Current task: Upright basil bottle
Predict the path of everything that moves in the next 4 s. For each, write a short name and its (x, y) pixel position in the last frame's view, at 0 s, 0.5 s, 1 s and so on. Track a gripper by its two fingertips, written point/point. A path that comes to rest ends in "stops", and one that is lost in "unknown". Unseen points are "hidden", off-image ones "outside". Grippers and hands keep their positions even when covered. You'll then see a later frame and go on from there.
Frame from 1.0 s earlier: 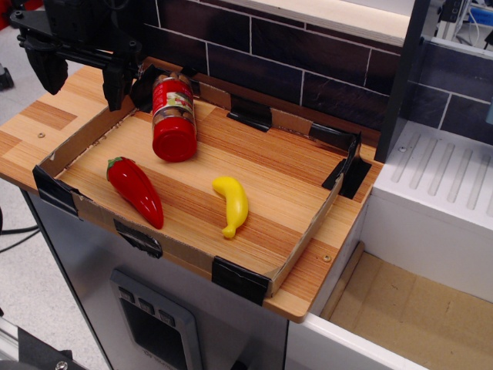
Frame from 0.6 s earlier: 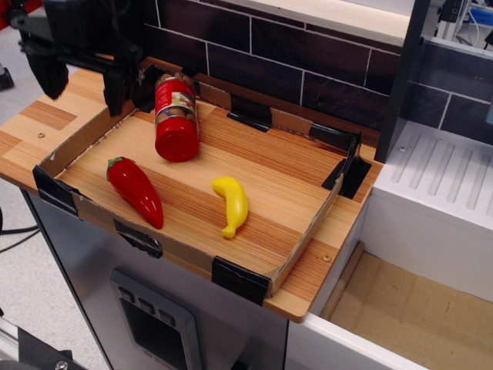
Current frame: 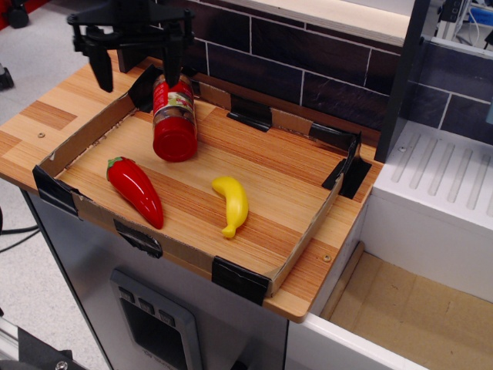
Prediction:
basil bottle with red cap: (174, 117) (174, 117) (176, 117) (175, 117) (174, 117) (171, 115) (158, 98) (166, 84) (165, 96)
black robot gripper: (107, 92)/(172, 86) (140, 111)/(202, 102) (144, 136)/(203, 127) (147, 150)/(204, 141) (149, 161)/(205, 152) (147, 153)/(202, 144) (132, 110)/(191, 100) (135, 72)/(194, 60) (129, 71)/(190, 66)

